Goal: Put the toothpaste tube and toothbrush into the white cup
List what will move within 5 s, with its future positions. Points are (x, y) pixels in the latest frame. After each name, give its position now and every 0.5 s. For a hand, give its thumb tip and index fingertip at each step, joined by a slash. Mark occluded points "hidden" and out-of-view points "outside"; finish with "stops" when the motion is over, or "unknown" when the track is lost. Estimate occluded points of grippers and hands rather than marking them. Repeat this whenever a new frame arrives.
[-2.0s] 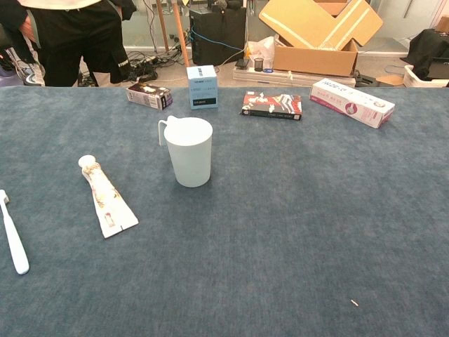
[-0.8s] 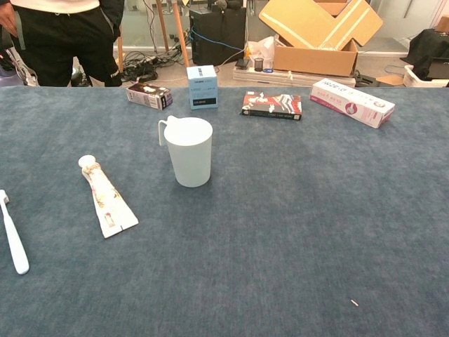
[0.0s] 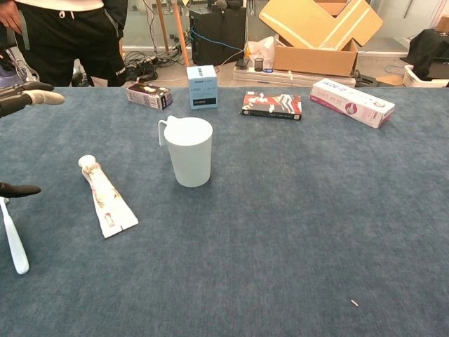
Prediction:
toothpaste tube: (107, 199) (107, 199) (107, 199) (107, 199) (107, 199) (106, 200) (104, 200) (104, 200) (104, 200) (104, 200) (96, 199)
five-fingered robot hand: (40, 190)/(64, 100) (75, 182)/(94, 102) (103, 179)/(121, 106) (121, 182)/(138, 114) (131, 190)/(150, 125) (124, 189)/(143, 129) (114, 187)/(135, 127) (118, 192)/(144, 133) (108, 209)/(140, 161) (94, 229)/(133, 185) (72, 231)/(115, 186)

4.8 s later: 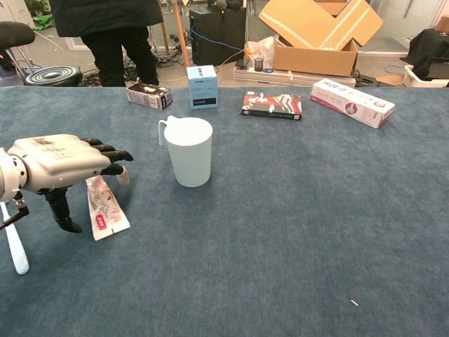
toothpaste tube: (104, 200) (80, 198) (59, 193) (49, 182) (49, 182) (49, 182) (48, 183) (48, 183) (48, 181) (51, 178) (53, 153)
light blue toothbrush: (13, 234) (13, 234) (10, 239) (0, 257) (1, 251) stops
five-fingered robot hand: (81, 230)/(125, 184) (54, 231)/(94, 190) (26, 230)/(64, 193) (5, 216)/(40, 181) (29, 194)/(53, 157) (38, 198)/(55, 164) (49, 201)/(58, 173) (56, 194)/(60, 174) (61, 187)/(60, 172) (64, 182)/(61, 168) (61, 155)/(56, 138)

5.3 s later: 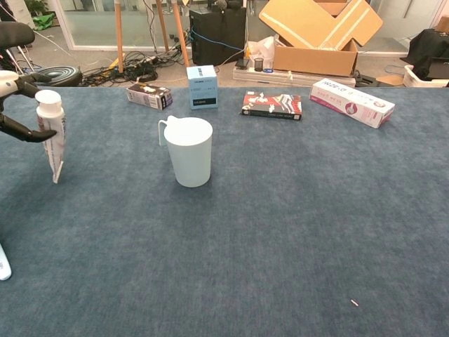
toothpaste tube: (53, 132) (51, 80) (92, 55) (135, 49) (160, 58) (174, 68) (173, 95) (173, 126) (177, 130) stops
five-fingered robot hand: (56, 132)/(51, 114) (55, 78)/(41, 60) (95, 50)/(81, 32) (138, 38)/(126, 22) (164, 48)/(153, 33) (179, 64)/(168, 47) (177, 90)/(167, 74) (175, 121)/(161, 103) (170, 119)/(161, 95) (168, 124)/(162, 74) (92, 121)/(99, 53)

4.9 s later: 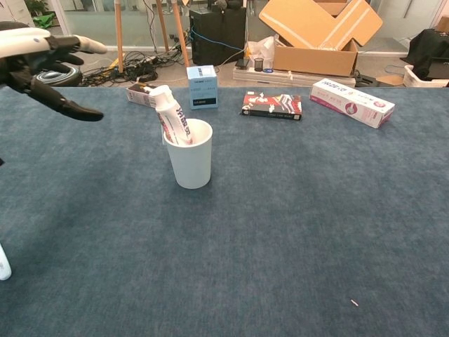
light blue toothbrush: (1, 251) (1, 251) (1, 251) (1, 251) (1, 251) (1, 251) (1, 251) (3, 245) (5, 236) (15, 230) (22, 222)
five-fingered robot hand: (103, 116)/(107, 50) (22, 152)/(52, 73) (2, 191)/(34, 112) (0, 228)/(32, 150) (0, 250)/(42, 179) (0, 258)/(52, 188) (0, 257)/(61, 188) (6, 253)/(69, 185) (15, 249)/(79, 182) (30, 238)/(87, 171) (40, 224)/(89, 159)

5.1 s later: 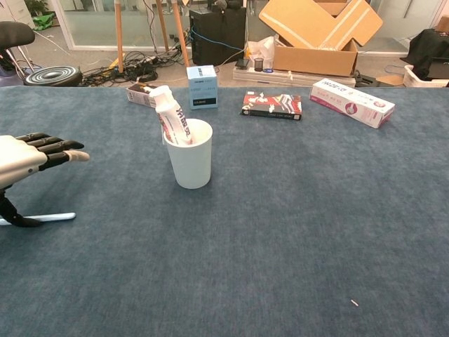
light blue toothbrush: (23, 220) (23, 221) (23, 221) (23, 221) (23, 221) (23, 221) (23, 221) (21, 222) (22, 223) (22, 222) (18, 206)
five-fingered robot hand: (41, 223)/(89, 157) (34, 233)/(39, 209) (41, 235)/(42, 212) (44, 223)/(43, 212) (44, 220)/(53, 209) (43, 225)/(56, 209) (41, 227)/(50, 213) (40, 229)/(45, 217) (41, 227)/(43, 216) (40, 224)/(38, 213) (37, 209)/(35, 197)

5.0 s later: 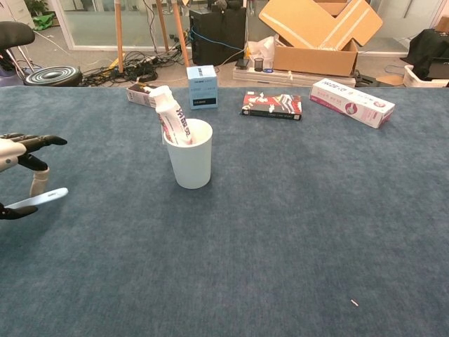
light blue toothbrush: (18, 206) (27, 164) (64, 112) (117, 74) (166, 53) (194, 42) (213, 48) (228, 58) (226, 66) (218, 75) (217, 79)
five-fingered robot hand: (37, 209)/(35, 197) (46, 165)/(44, 152) (87, 106)/(83, 94) (144, 56)/(139, 43) (196, 17)/(189, 4) (215, 5)/(209, 1) (232, 12)/(224, 5) (243, 32)/(233, 26) (240, 45)/(230, 40) (231, 54)/(222, 50) (229, 58)/(220, 53)

